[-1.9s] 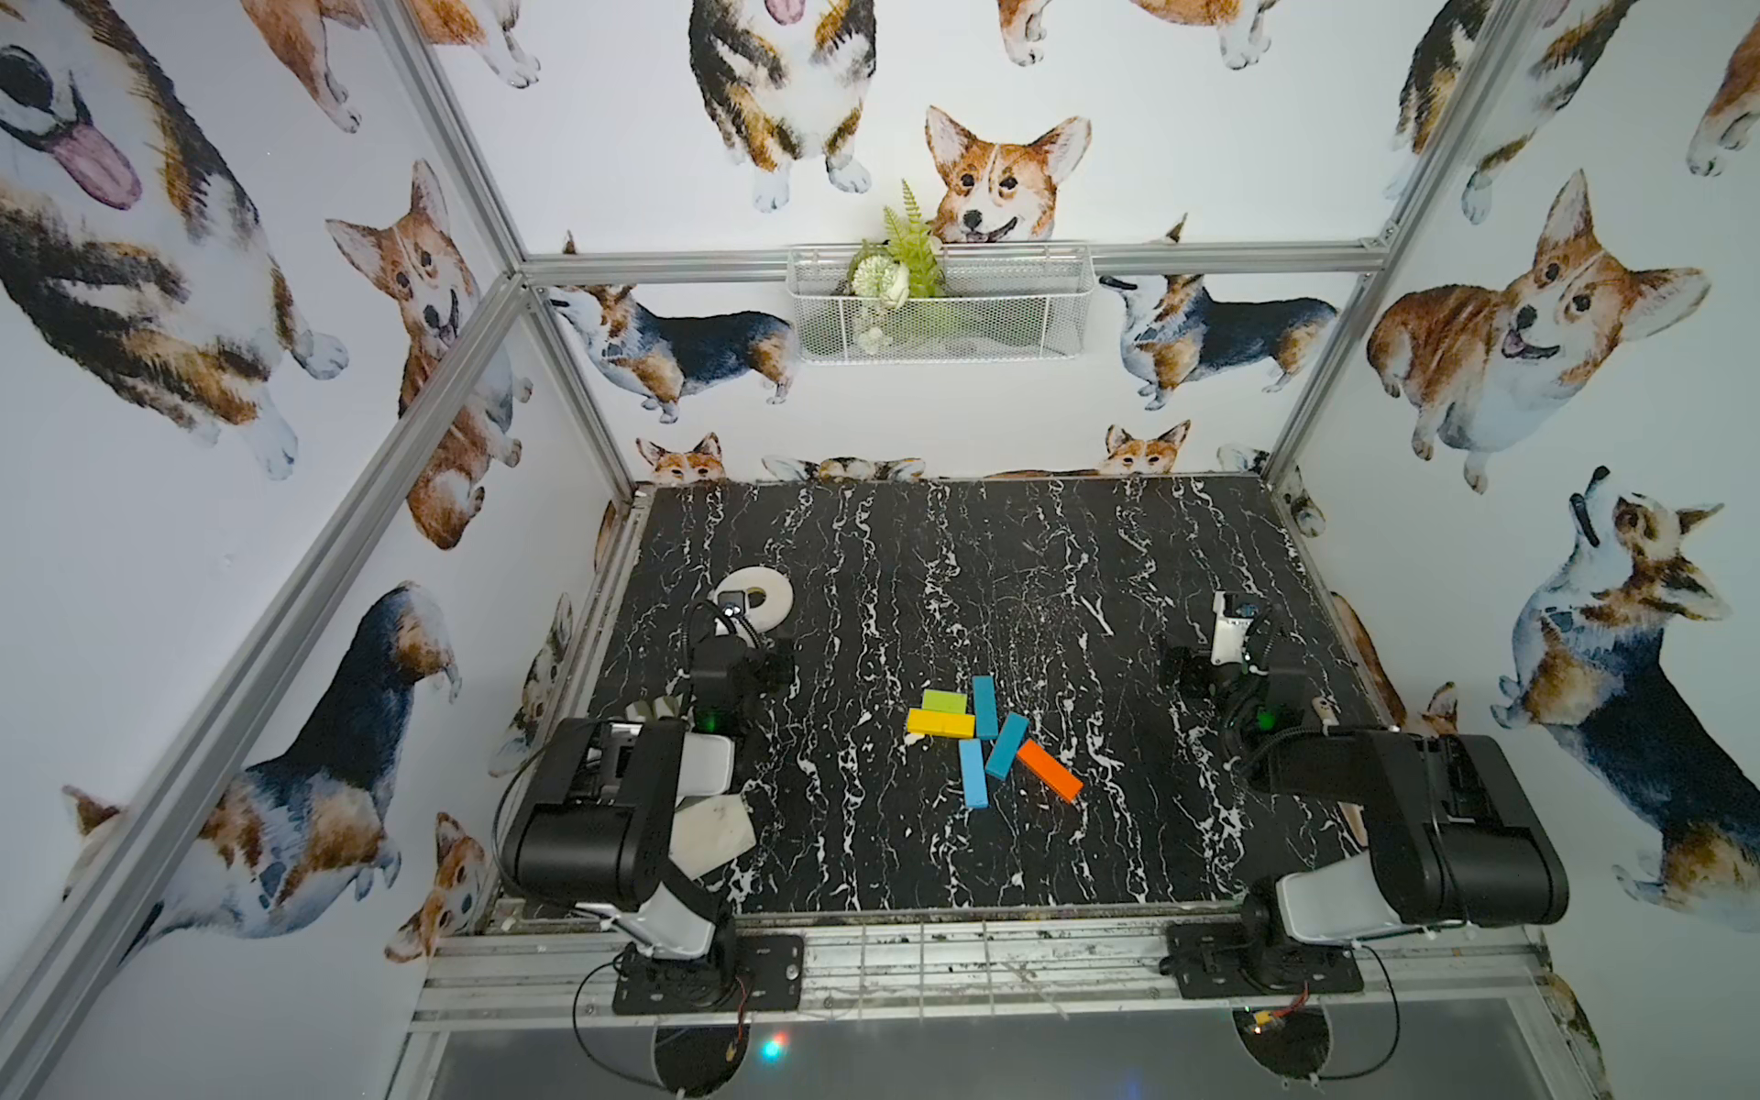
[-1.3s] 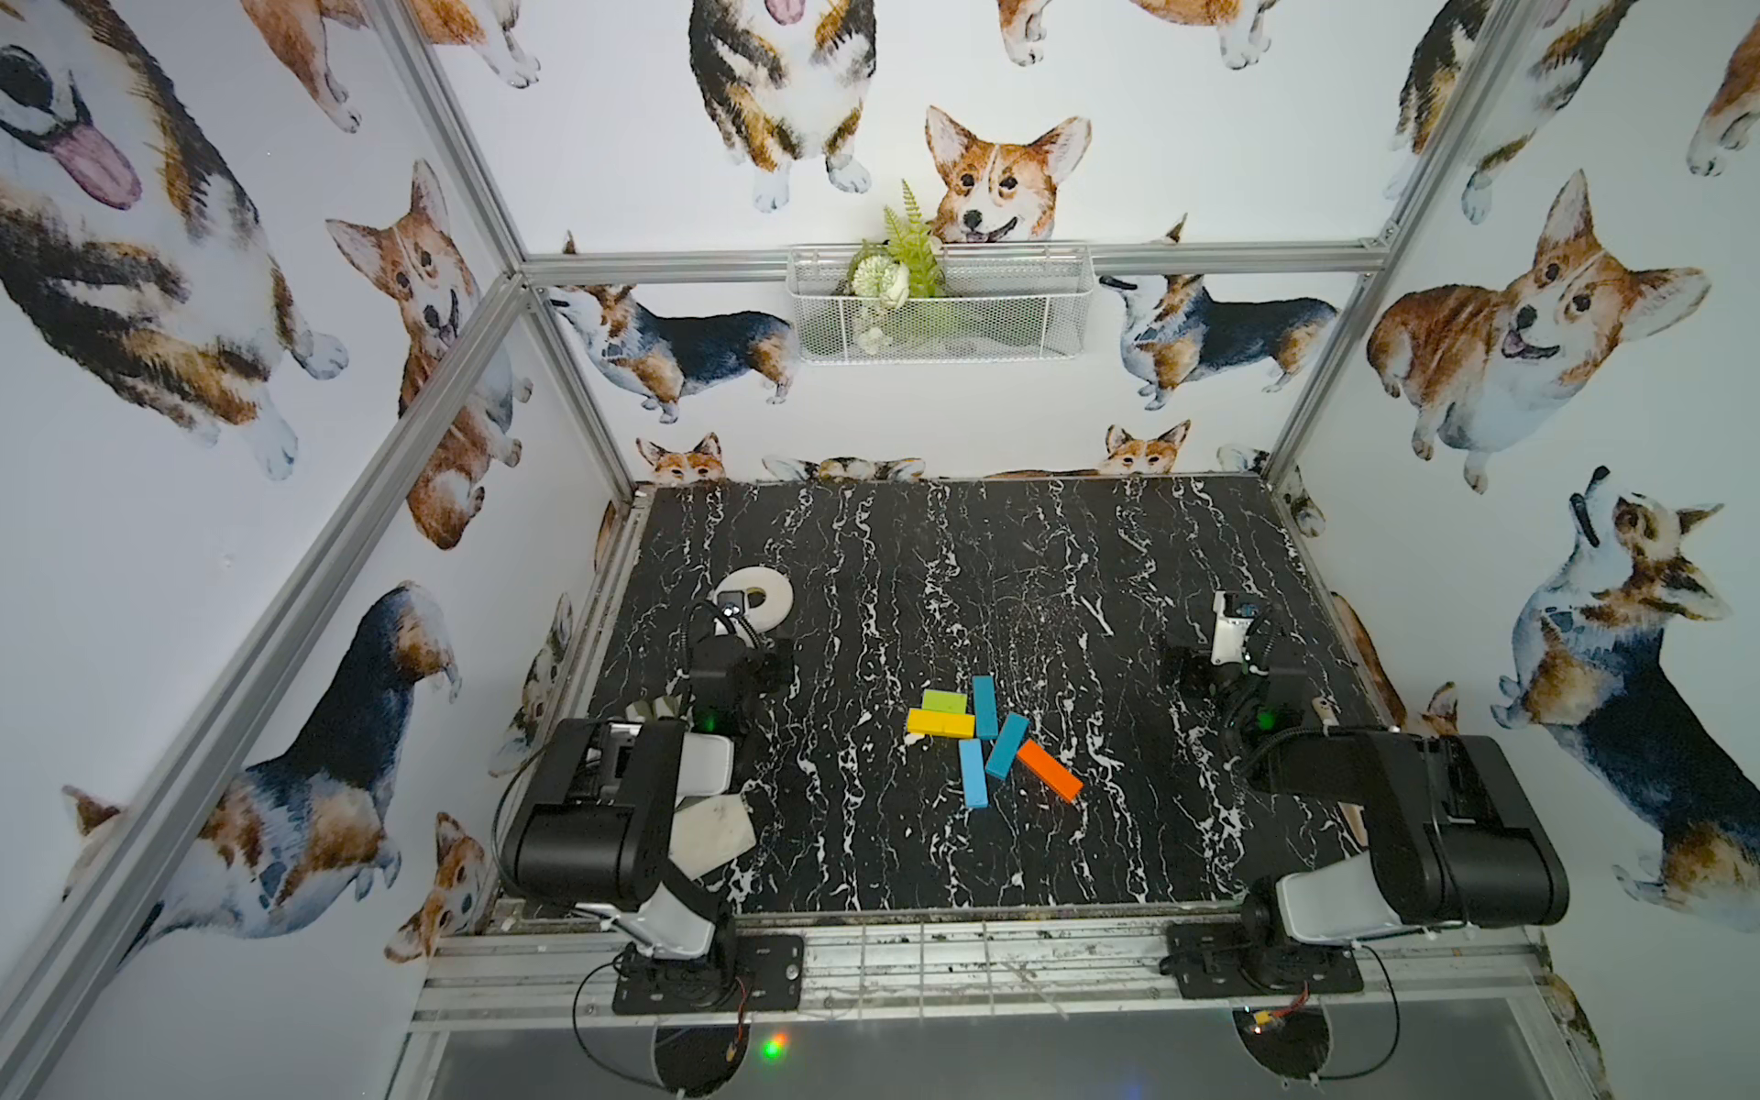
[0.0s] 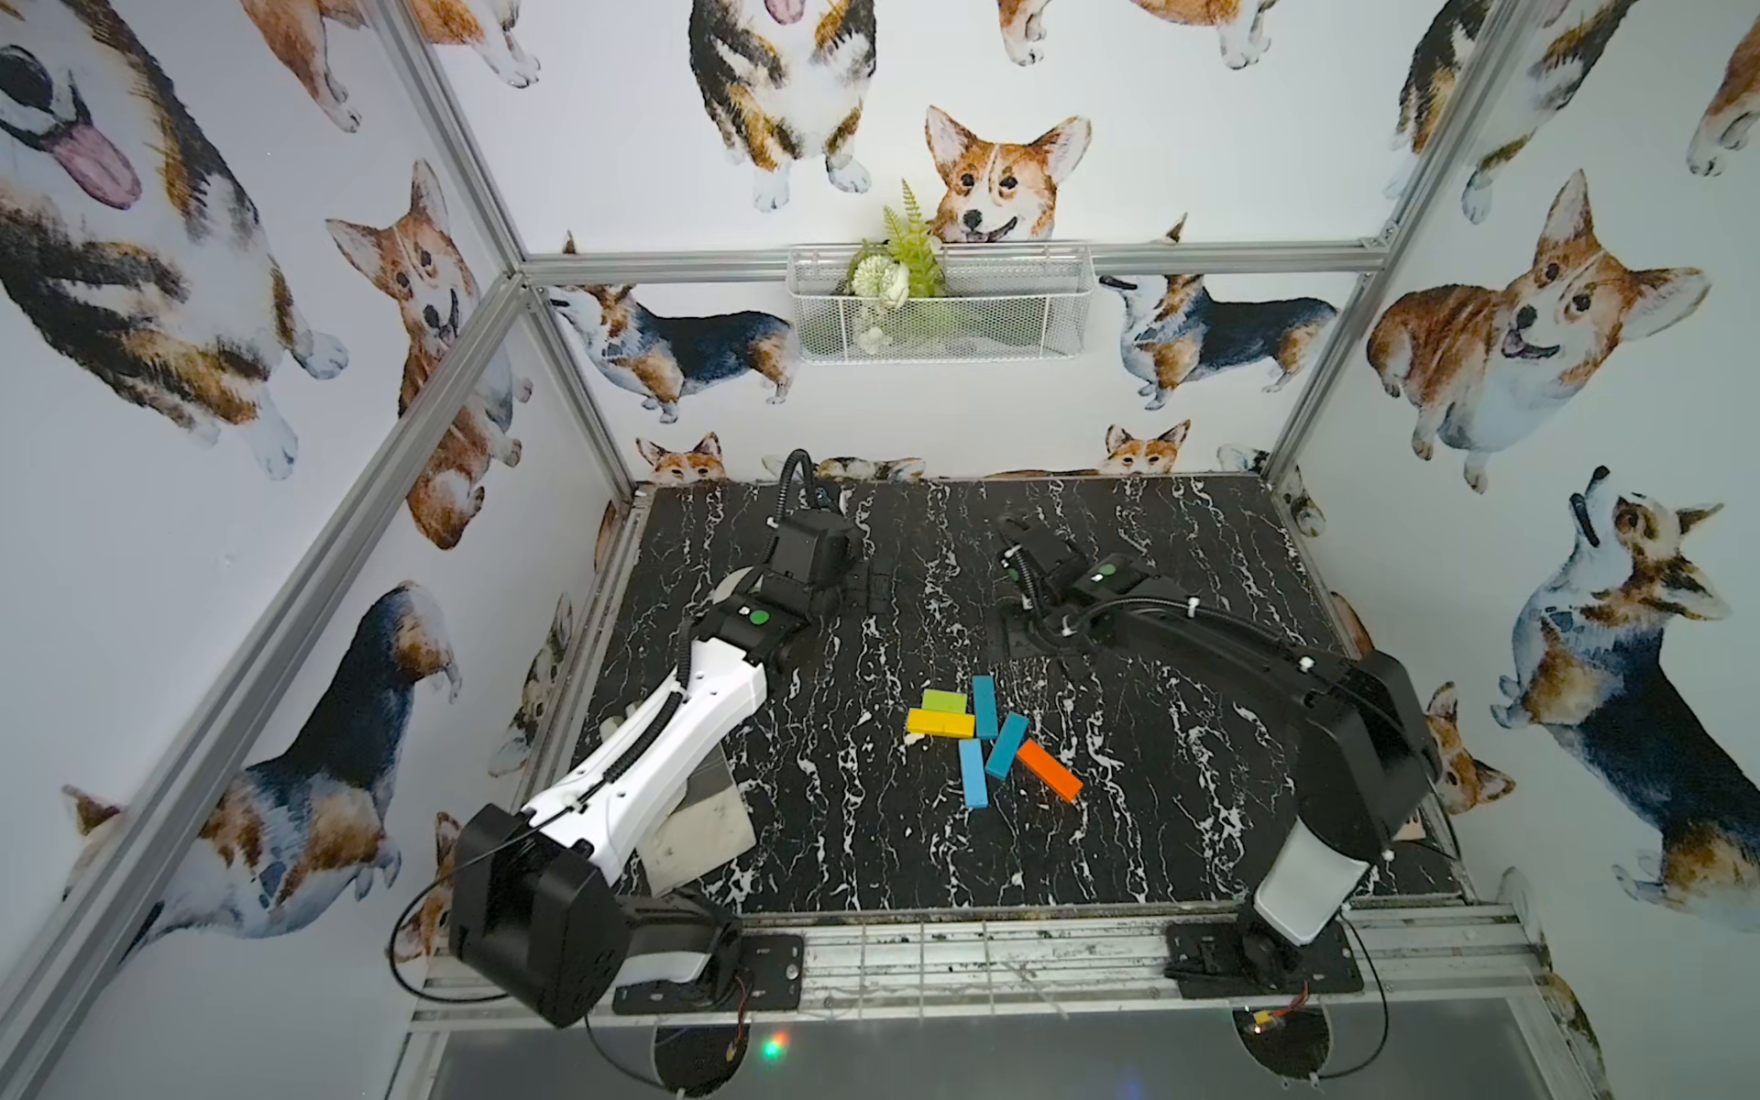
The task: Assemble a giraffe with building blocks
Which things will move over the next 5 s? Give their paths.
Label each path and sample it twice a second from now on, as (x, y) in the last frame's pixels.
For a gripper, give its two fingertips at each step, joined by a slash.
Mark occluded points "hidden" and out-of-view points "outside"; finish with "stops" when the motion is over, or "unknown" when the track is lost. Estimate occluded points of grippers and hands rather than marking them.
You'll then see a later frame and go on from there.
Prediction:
short green block: (943, 704) (943, 704) (943, 704) (943, 704) hidden hidden (1029, 597) stops
right gripper: (1004, 657)/(1064, 674) (927, 694)/(981, 697) (910, 700)/(968, 702) (921, 703)/(967, 703) (929, 685)/(973, 685) (968, 627)/(1010, 627) (998, 599)/(1044, 602) (995, 586)/(1042, 588) (990, 594)/(1042, 597) (988, 579)/(1051, 582) (1001, 673)/(1057, 681)

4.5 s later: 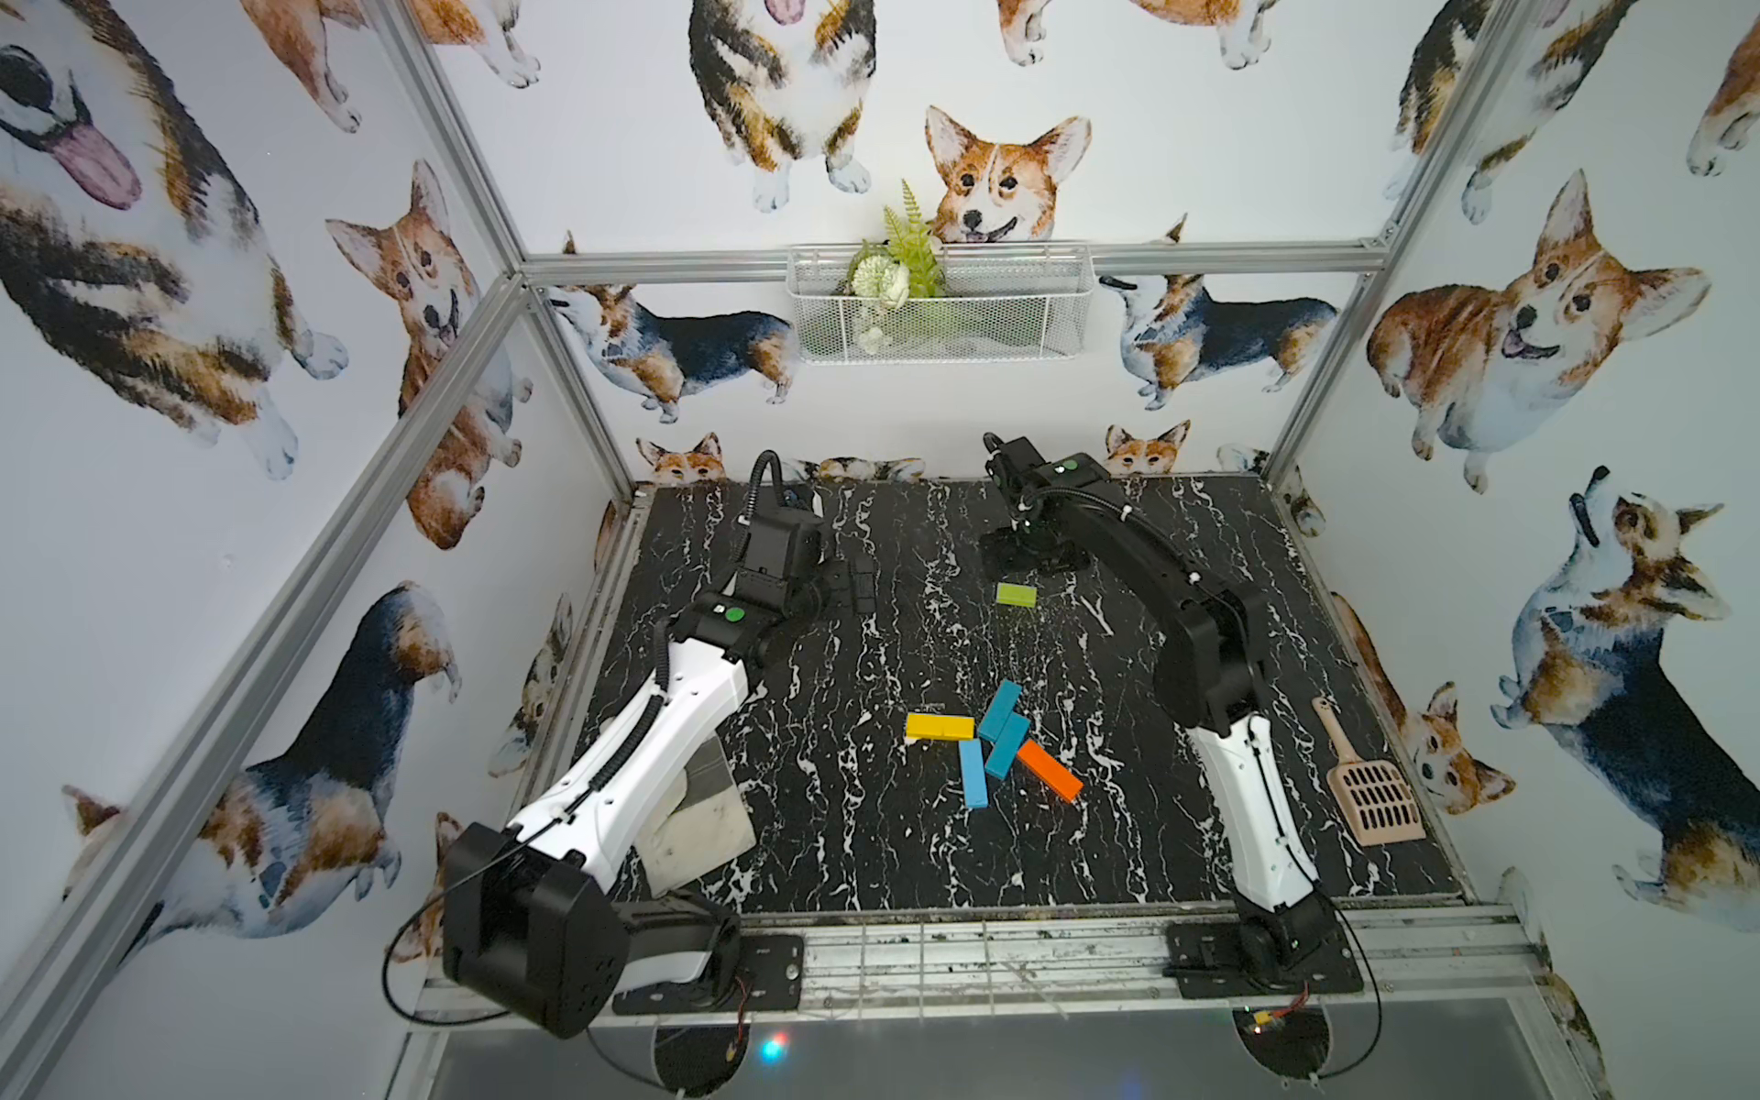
teal block: (998, 709) (998, 709) (998, 709) (1005, 707) (1016, 697) (1031, 663) (1029, 650) (1026, 635) (1029, 632) hidden hidden
teal block: (1007, 745) (1007, 745) (1007, 745) (1022, 752) (1039, 759) stops
orange block: (1051, 770) (1051, 770) (1051, 770) (1069, 784) (1092, 800) stops
right gripper: (987, 572)/(1051, 575) (1004, 671)/(1059, 679) (968, 698)/(1026, 709) (980, 697)/(1026, 703) (1001, 686)/(1032, 686) (1014, 649)/(1047, 649) (1013, 636)/(1044, 636) (1009, 624)/(1043, 624) (1006, 632)/(1044, 629) (990, 683)/(1038, 666) (936, 731)/(966, 704)

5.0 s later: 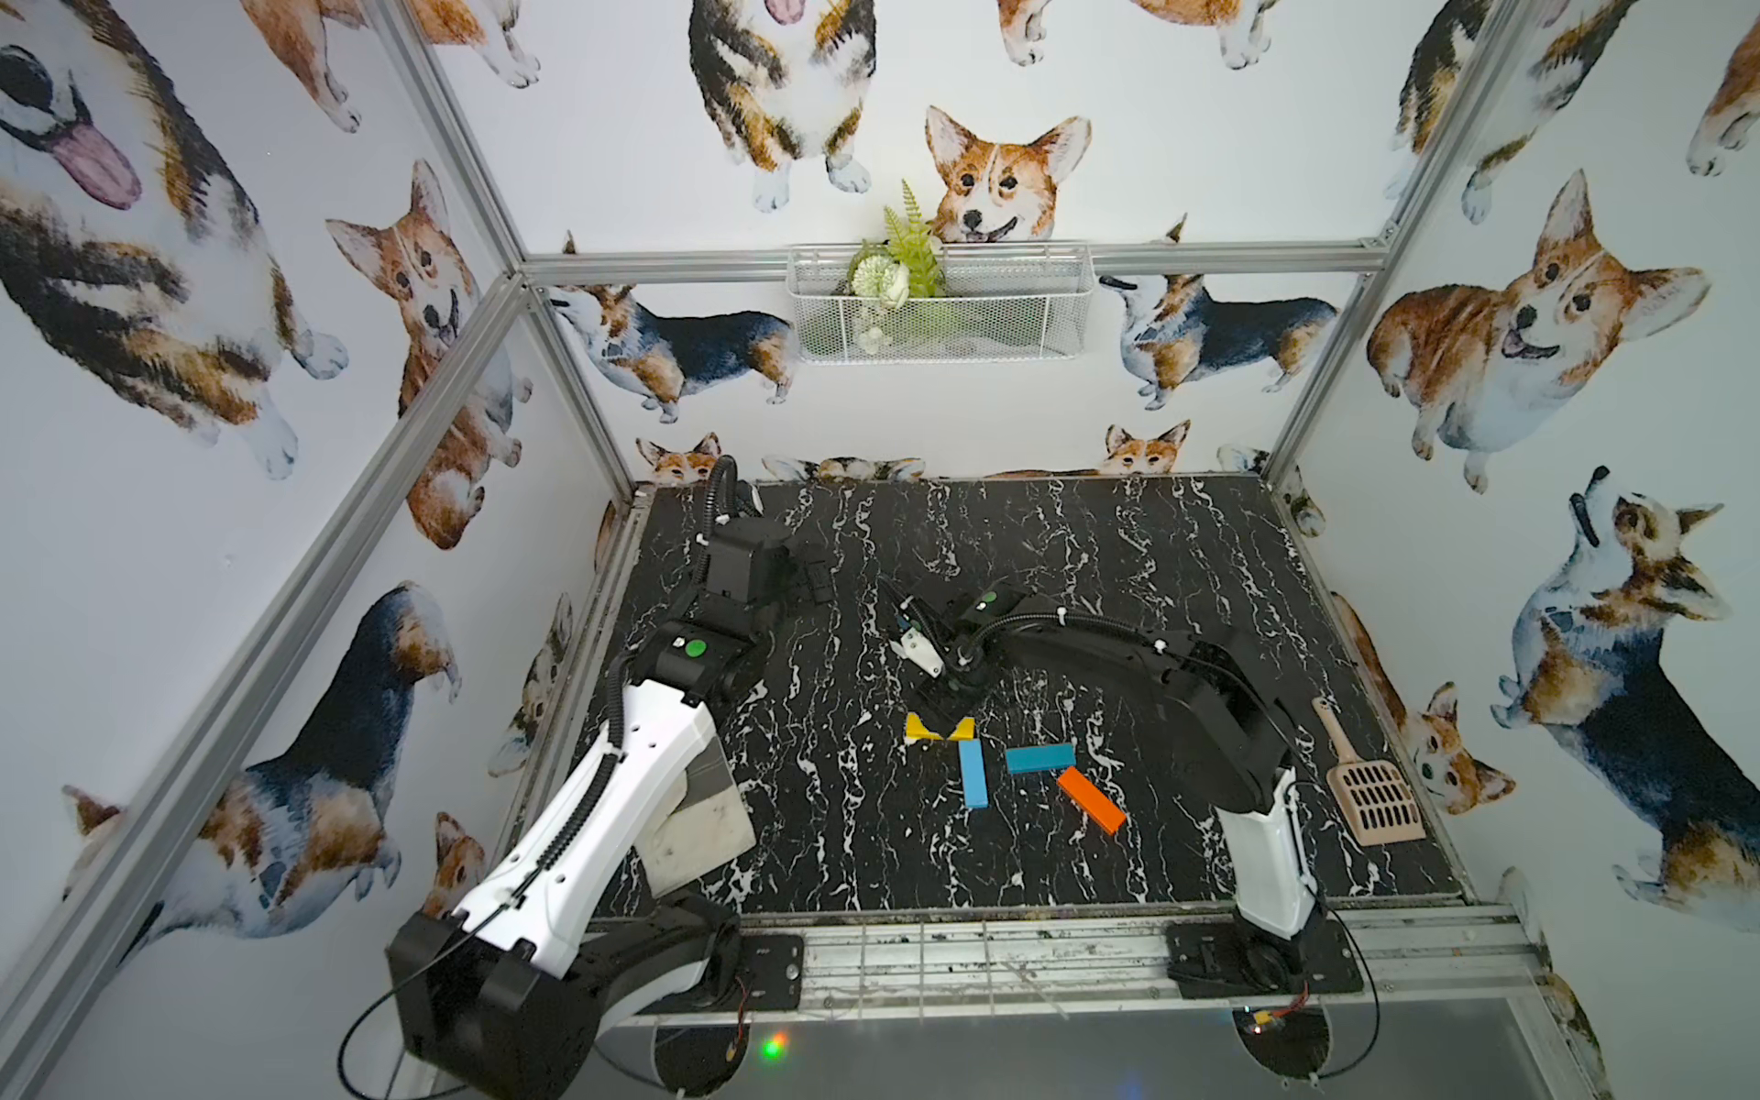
yellow block: (941, 726) (941, 725) (949, 715) (1007, 698) (1016, 698) (1032, 693) (1039, 690) (1037, 690) stops
right gripper: (932, 734)/(960, 707) (927, 736)/(960, 709) (935, 726)/(960, 704) (991, 695)/(1021, 688) (999, 690)/(1030, 690) (1015, 687)/(1048, 687) (1023, 685)/(1056, 685) (1021, 685)/(1052, 685) stops

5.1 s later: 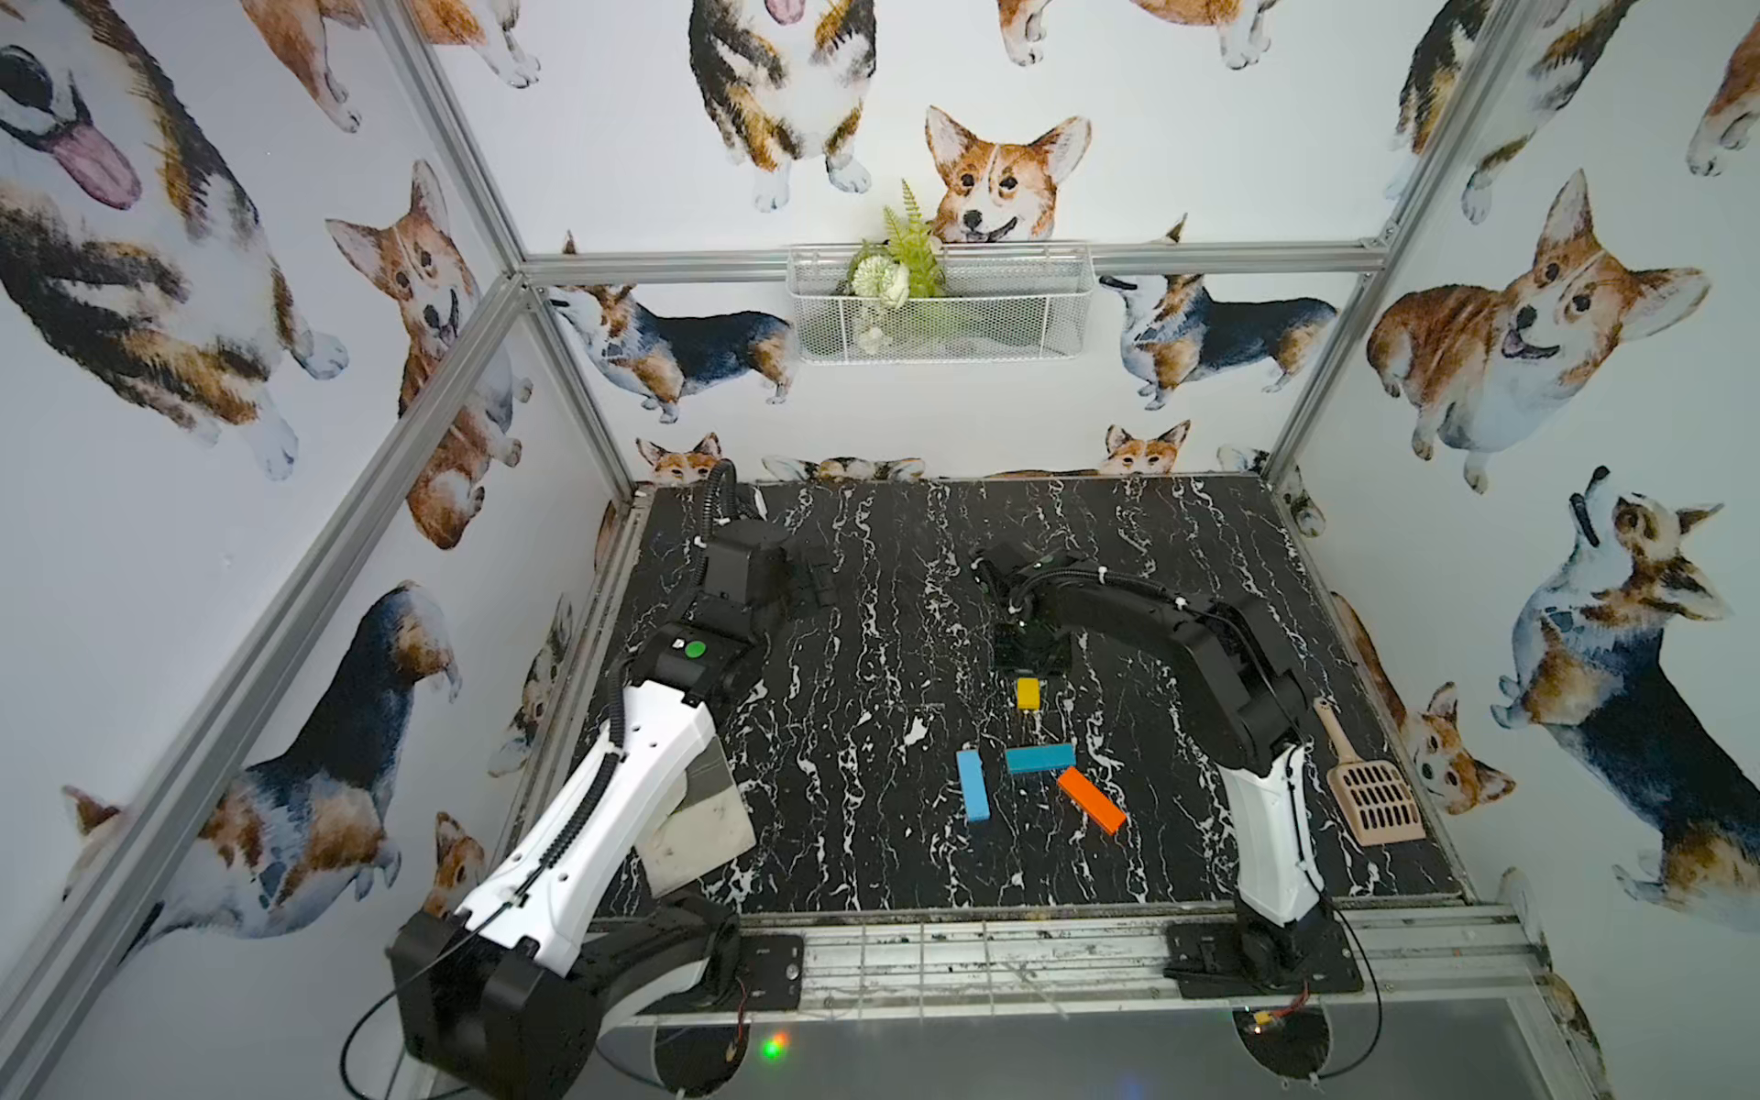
light blue block: (973, 784) (973, 784) (973, 784) (973, 785) (981, 746) (1013, 646) (1081, 588) (1082, 683) (1074, 691) stops
right gripper: (1012, 674)/(1042, 674) (1003, 662)/(1051, 662) (974, 719)/(1029, 712) (956, 784)/(999, 779) (972, 755)/(998, 745) (1013, 662)/(1027, 639) (1081, 604)/(1097, 584) (1078, 692)/(1097, 676) (1062, 698)/(1093, 693) stops

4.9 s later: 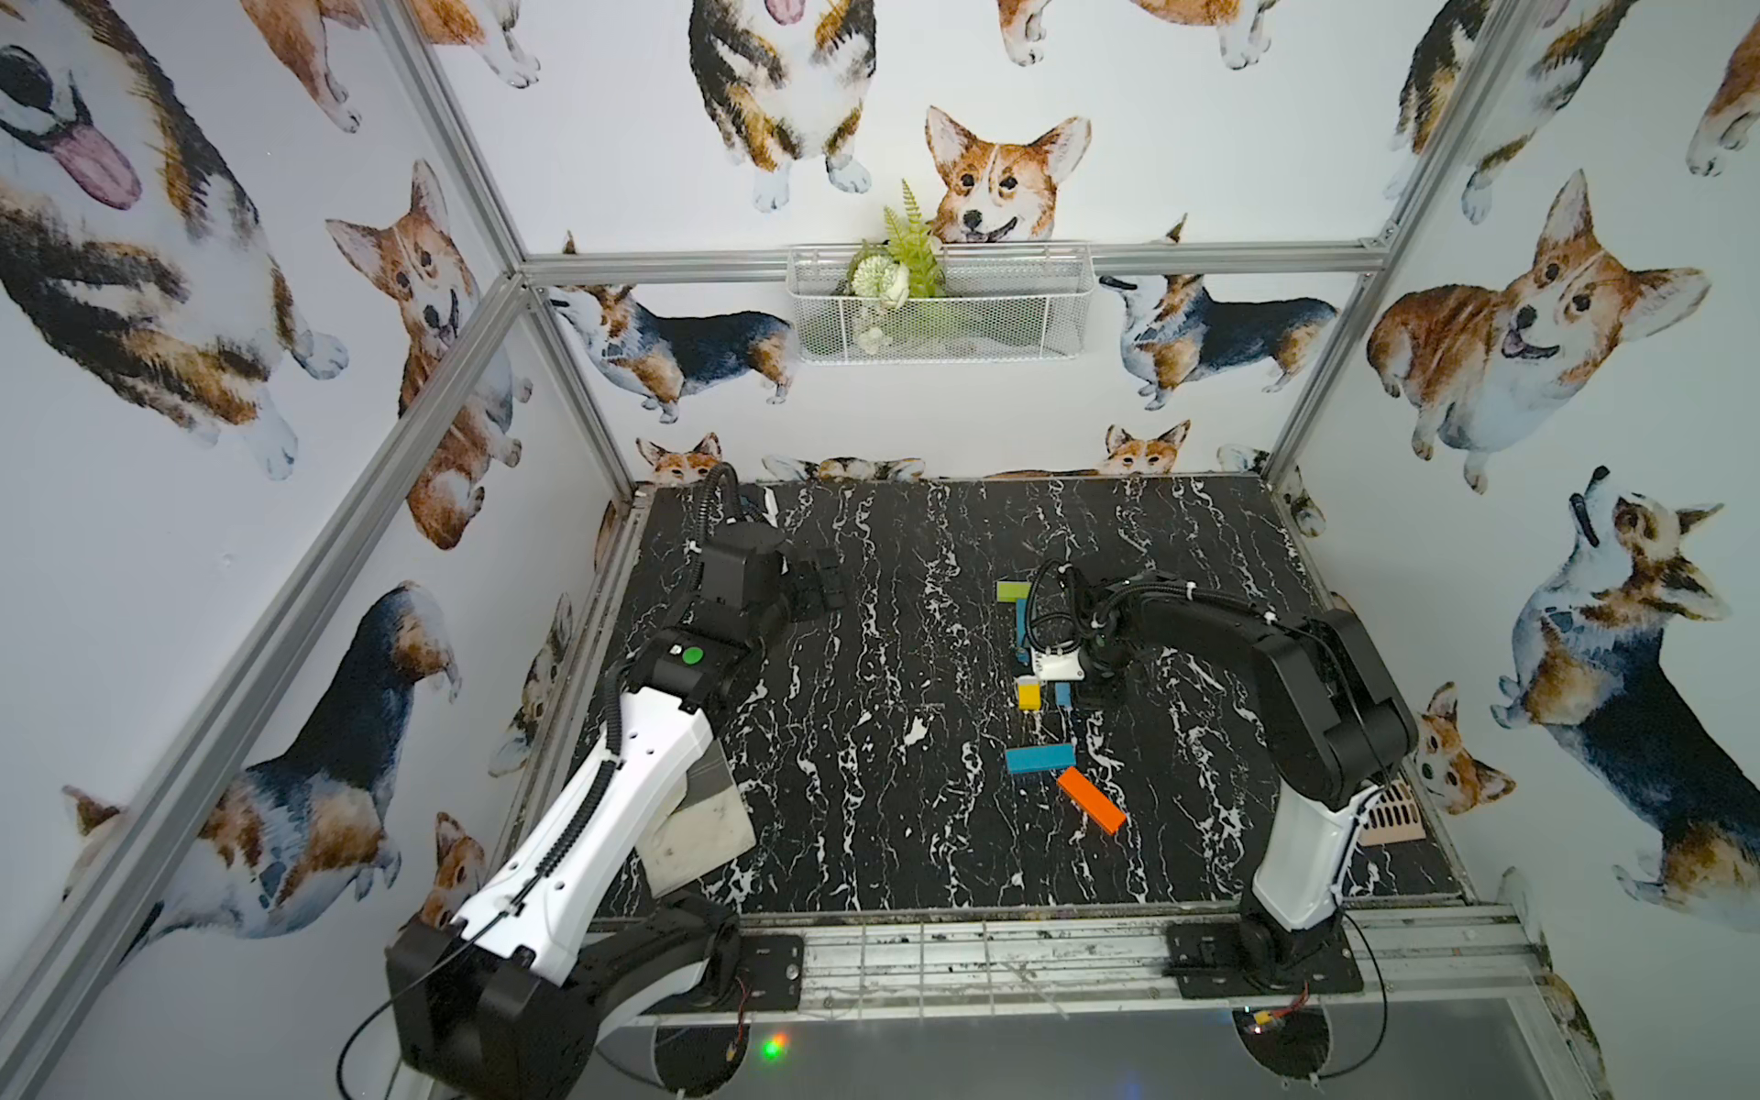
right gripper: (1051, 693)/(1081, 690) (1061, 701)/(1081, 682) (1073, 704)/(1078, 676) (1075, 707)/(1075, 676) (1073, 707)/(1073, 676) (1070, 712)/(1070, 674) (1063, 731)/(1074, 692) (1069, 814)/(1103, 789) (1113, 866)/(1140, 840) (1077, 852)/(1112, 820) (1084, 833)/(1118, 811)

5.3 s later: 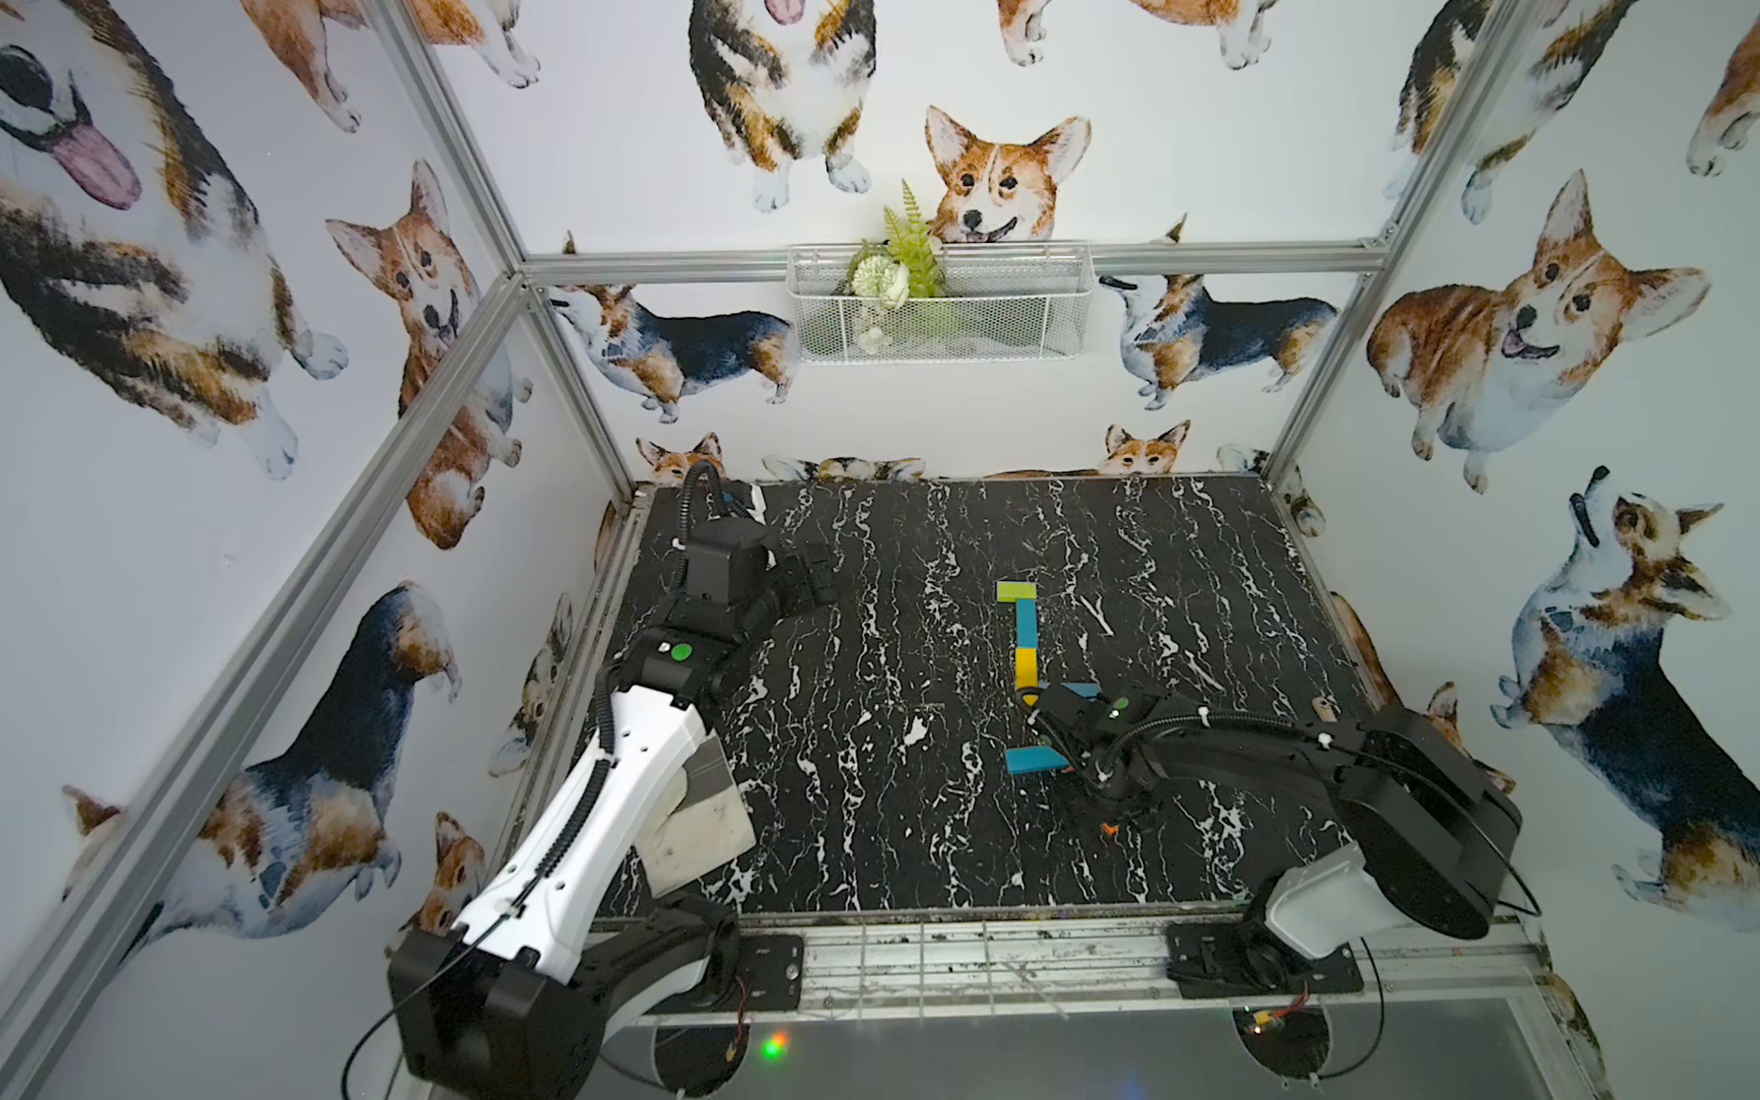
orange block: (1095, 800) (1101, 795) (1117, 806) (1117, 806) (1118, 800) (1111, 777) (1108, 759) (1110, 753) stops
right gripper: (1089, 822)/(1122, 806) (1096, 810)/(1126, 796) (1099, 794)/(1143, 788) (1101, 816)/(1141, 809) (1103, 815)/(1139, 809) (1095, 793)/(1130, 788) (1092, 774)/(1127, 770) (1093, 767)/(1129, 763) stops

